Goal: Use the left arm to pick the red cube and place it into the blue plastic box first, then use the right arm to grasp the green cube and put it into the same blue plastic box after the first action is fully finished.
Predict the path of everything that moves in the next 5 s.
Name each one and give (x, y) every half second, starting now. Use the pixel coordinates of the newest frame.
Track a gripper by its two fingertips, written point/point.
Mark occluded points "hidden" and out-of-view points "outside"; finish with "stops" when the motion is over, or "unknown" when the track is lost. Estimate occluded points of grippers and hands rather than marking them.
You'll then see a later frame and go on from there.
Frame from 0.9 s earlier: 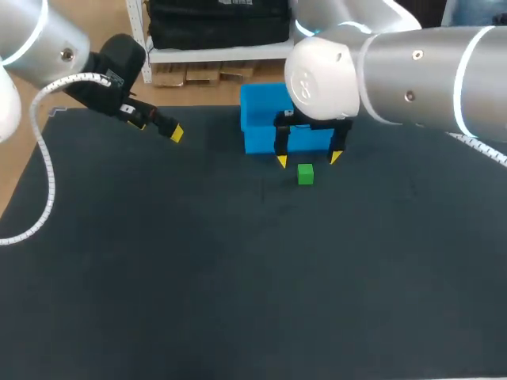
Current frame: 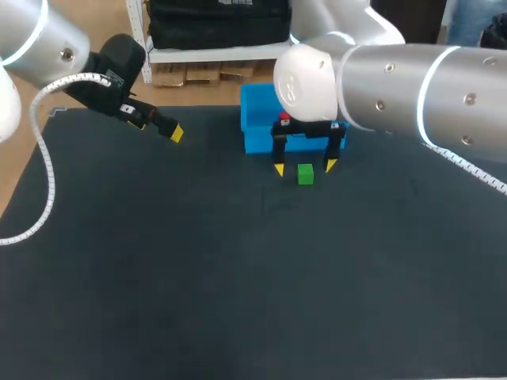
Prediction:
green cube: (305, 174) (305, 174) (305, 174) (305, 174) (305, 174) (305, 174) (304, 173) (301, 171) (301, 161) (305, 152) (313, 144)
right gripper: (282, 176)/(326, 173) (282, 177)/(326, 174) (283, 178)/(326, 175) (282, 181)/(326, 178) (281, 185)/(325, 181) (283, 185)/(323, 182) (289, 184)/(316, 182) (293, 181)/(310, 180) (292, 171)/(310, 170) (296, 162)/(315, 161) (304, 154)/(323, 153)

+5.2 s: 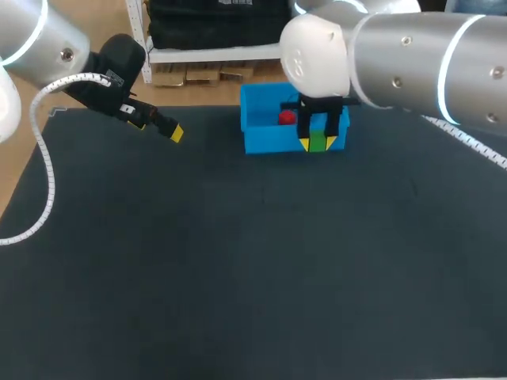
green cube: (317, 141) (318, 124) (321, 112) (320, 96) (319, 81) (317, 71) (314, 69) (312, 67) (311, 67) (311, 68) (314, 71)
right gripper: (307, 151)/(326, 150) (308, 135)/(328, 133) (311, 123)/(330, 121) (309, 107)/(329, 105) (308, 90)/(328, 89) (306, 80)/(326, 79) (303, 78)/(323, 78) (301, 76)/(320, 76) (299, 75)/(319, 76) (301, 76)/(321, 78) (303, 79)/(323, 80)

